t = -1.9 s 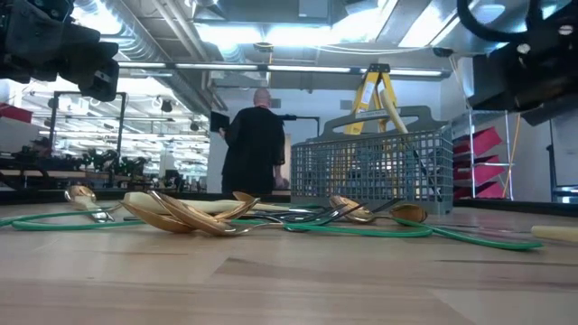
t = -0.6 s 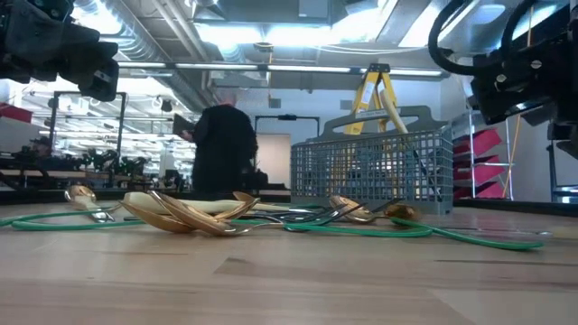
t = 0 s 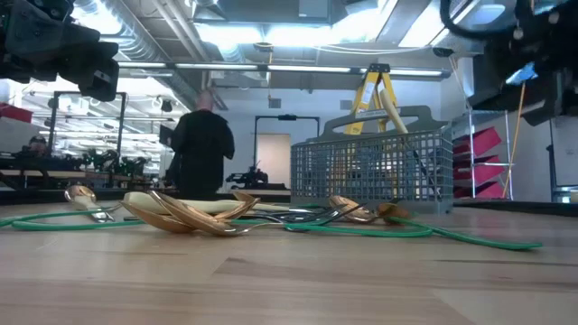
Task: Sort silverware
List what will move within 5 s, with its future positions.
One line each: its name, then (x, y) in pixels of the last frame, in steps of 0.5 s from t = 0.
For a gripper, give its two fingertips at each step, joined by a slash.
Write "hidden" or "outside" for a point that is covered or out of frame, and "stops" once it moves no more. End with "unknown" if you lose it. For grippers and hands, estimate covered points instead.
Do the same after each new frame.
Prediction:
cream-handled knife: hidden (486, 88) (482, 64) (473, 39) (454, 2) hidden hidden hidden hidden hidden hidden
robot's left gripper: (115, 52)/(101, 43) (118, 48)/(104, 39) (148, 20)/(134, 5) (230, 23)/(227, 4) (354, 32)/(357, 4) outside outside outside outside outside outside
robot's right gripper: outside outside (539, 72)/(537, 77) (481, 46)/(481, 50) outside outside outside outside outside outside outside

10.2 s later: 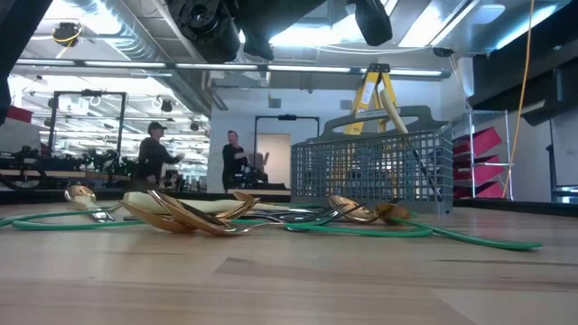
cream-handled knife: hidden hidden hidden hidden hidden hidden hidden (429, 31) (423, 67) (424, 97) (420, 100)
robot's left gripper: outside outside outside outside outside outside outside outside outside (344, 48)/(327, 3) (341, 43)/outside
robot's right gripper: outside outside outside outside outside outside outside outside (412, 58)/(413, 58) (412, 78)/(414, 79) (409, 75)/(411, 77)

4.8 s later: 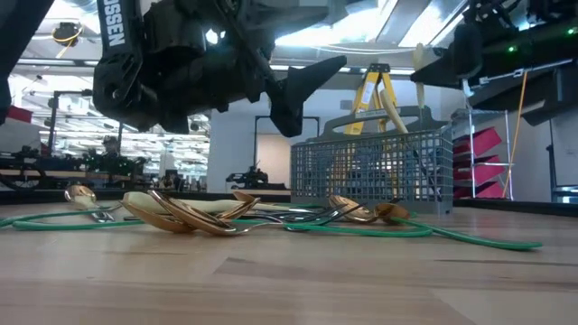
cream-handled knife: (421, 101) (419, 97) (419, 112) (411, 135) stops
robot's left gripper: (343, 58)/(327, 14) (337, 16)/outside (319, 21)/outside (281, 65)/(271, 35) (179, 141)/(160, 127) (107, 154)/(70, 150) (100, 188)/(59, 188) (100, 202)/(59, 205) (101, 202)/(60, 207) (100, 202)/(58, 207) (91, 203)/(45, 207)
robot's right gripper: (410, 78)/(413, 80) (408, 71)/(411, 74) (404, 85)/(407, 87) (390, 82)/(394, 84) (380, 50)/(382, 54) (379, 47)/(379, 52) (380, 49)/(380, 54) stops

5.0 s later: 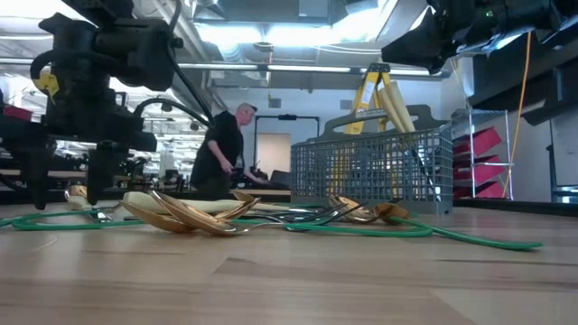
cream-handled knife: (90, 209) (89, 209) (82, 210) (76, 210) (76, 208) (77, 207) (74, 207) (72, 207) (62, 209) (55, 210) (55, 210)
shiny metal fork: (99, 211) (99, 211) (99, 211) (98, 211) (99, 209) (99, 207) (99, 207) (99, 207) (90, 208) (84, 209) (84, 209)
robot's left gripper: (91, 203)/(45, 207) (90, 204)/(46, 207) (72, 208)/(48, 209) (66, 208)/(56, 209) (63, 202)/(57, 203) (59, 202)/(52, 203) (55, 203)/(48, 203) (53, 203)/(46, 203) (41, 205)/(34, 205) (54, 205)/(24, 205) (45, 206)/(23, 205)

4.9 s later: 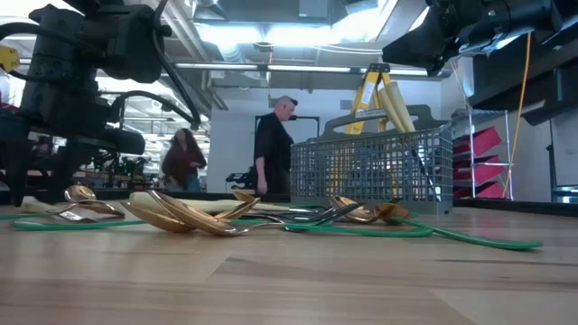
cream-handled knife: (55, 210) (52, 209) (52, 209) (57, 210) (57, 210) (55, 209) (69, 199) (104, 176) (110, 170) (104, 169) (116, 167)
shiny metal fork: (84, 209) (84, 209) (84, 209) (84, 209) (84, 209) (86, 209) (84, 209) (98, 206) stops
robot's left gripper: (47, 205)/(22, 205) (49, 205)/(27, 205) (47, 206)/(25, 205) (49, 209)/(27, 209) (46, 216)/(26, 216) (44, 215)/(30, 215) (49, 193)/(37, 193) (91, 155)/(81, 155) (92, 145)/(82, 145) (84, 134)/(74, 134) (114, 109)/(110, 109)
robot's right gripper: (382, 53)/(382, 59) (382, 53)/(382, 59) (383, 56)/(382, 61) (384, 57)/(383, 62) (384, 58)/(383, 63) (384, 58)/(383, 63) (384, 56)/(383, 61) (377, 48)/(375, 57) (350, 77)/(348, 85) (348, 40)/(343, 50) (347, 40)/(343, 50)

